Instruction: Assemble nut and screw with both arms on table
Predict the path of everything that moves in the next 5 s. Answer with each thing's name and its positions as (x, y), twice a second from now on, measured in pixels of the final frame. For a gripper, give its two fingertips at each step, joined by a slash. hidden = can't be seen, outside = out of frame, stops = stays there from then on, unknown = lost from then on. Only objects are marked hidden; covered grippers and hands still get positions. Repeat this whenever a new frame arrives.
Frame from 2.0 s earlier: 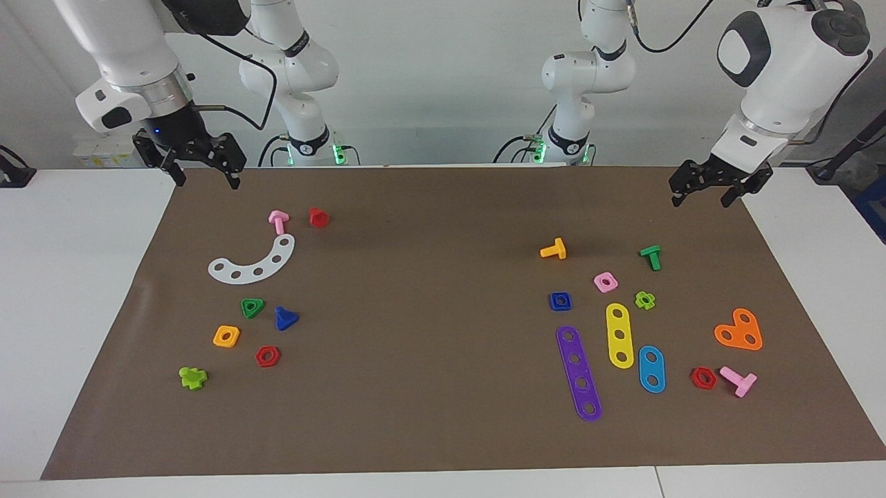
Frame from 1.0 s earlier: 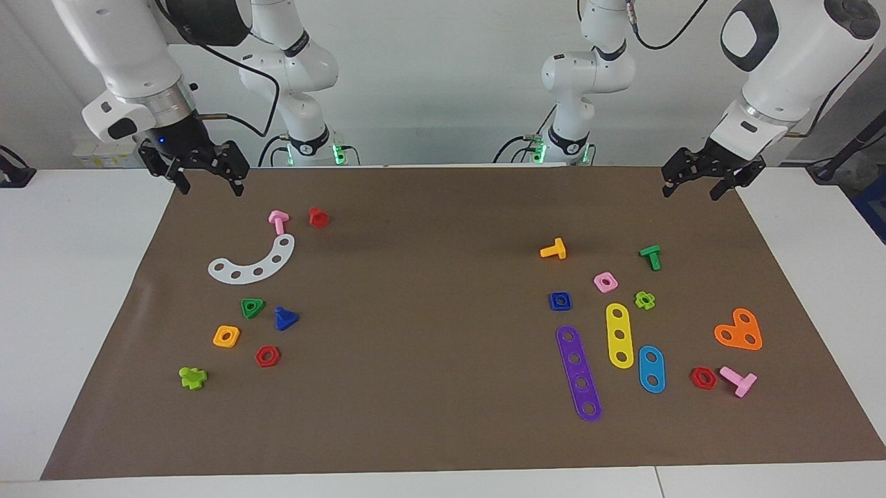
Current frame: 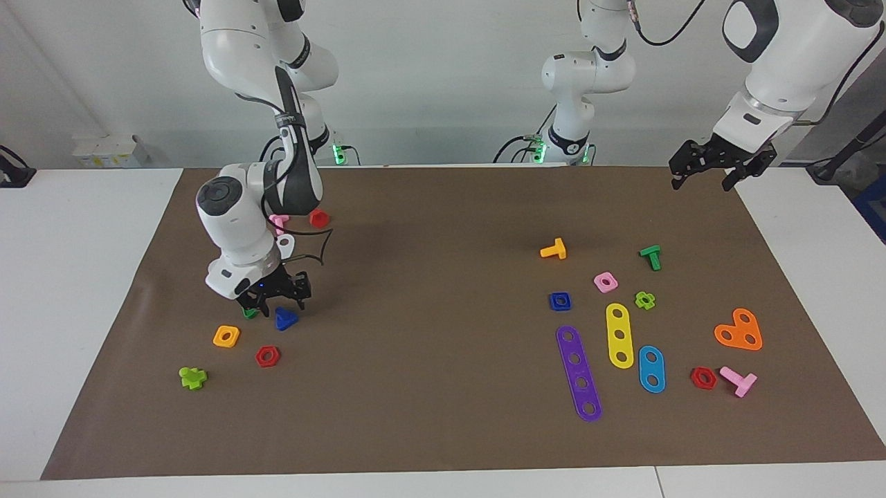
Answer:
blue triangular-head screw: (285, 318) (285, 318) (285, 318) (285, 318) (291, 318) (311, 316) (410, 305) (464, 307) stops
robot's left gripper: (679, 184)/(726, 185) (678, 183)/(725, 184) (677, 184)/(725, 185) (679, 185)/(727, 186) (680, 185)/(728, 187) (680, 185)/(727, 187) (679, 185)/(727, 187) (681, 186)/(728, 187) (666, 192)/(713, 194) (617, 242)/(659, 245) (583, 286)/(620, 286)
robot's right gripper: (267, 313)/(300, 307) (271, 316)/(291, 312) (271, 318)/(292, 313) (273, 317)/(290, 314) (278, 316)/(286, 314) (325, 310)/(334, 310) (418, 301)/(426, 301) (461, 305)/(469, 306) (453, 306)/(468, 307) (367, 279)/(411, 287) (225, 256)/(273, 263)

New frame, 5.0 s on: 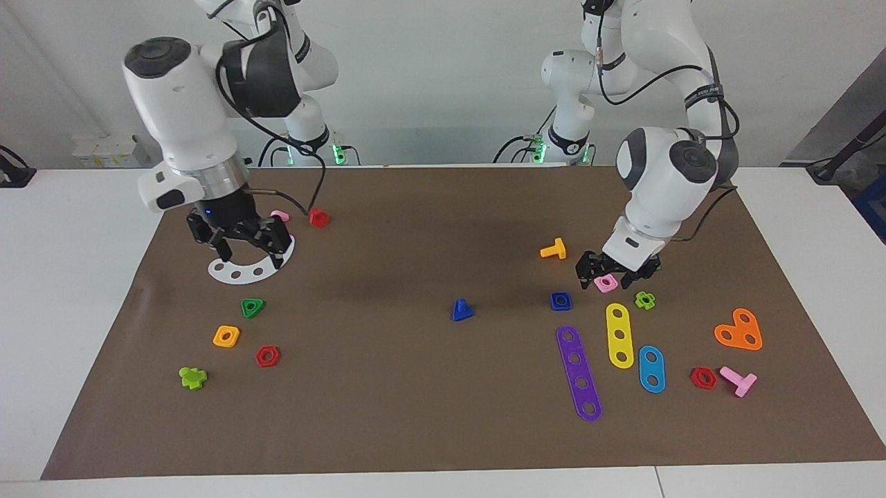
blue square nut: (559, 300) (559, 300) (559, 300) (559, 300) (559, 300) (560, 301) (546, 304) (498, 303) (473, 302) (467, 301) (464, 304)
robot's left gripper: (585, 285)/(622, 285) (561, 307)/(594, 306) (548, 302)/(580, 301) (545, 300)/(573, 299) (549, 300)/(570, 300) (551, 301)/(569, 300) (540, 303)/(560, 303) (477, 305)/(497, 305) (461, 301)/(480, 301) (456, 301)/(476, 302) (453, 301)/(472, 302)
robot's right gripper: (230, 259)/(278, 266) (180, 191)/(229, 196) (188, 190)/(238, 193) (184, 182)/(235, 184) stops

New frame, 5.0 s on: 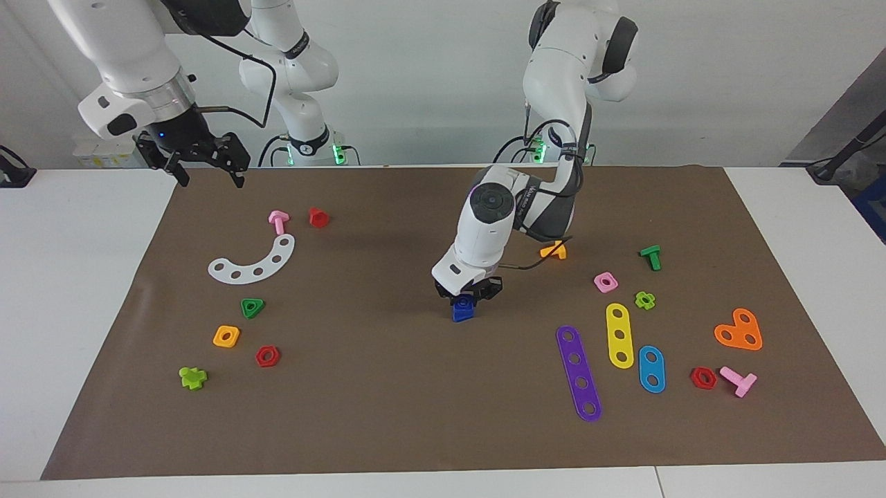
robot's left gripper: (453, 302)/(472, 303) (454, 307)/(474, 307) (445, 306)/(482, 307) (493, 323)/(533, 319) (630, 311)/(672, 309) (672, 249)/(715, 249) (682, 201)/(727, 199) stops

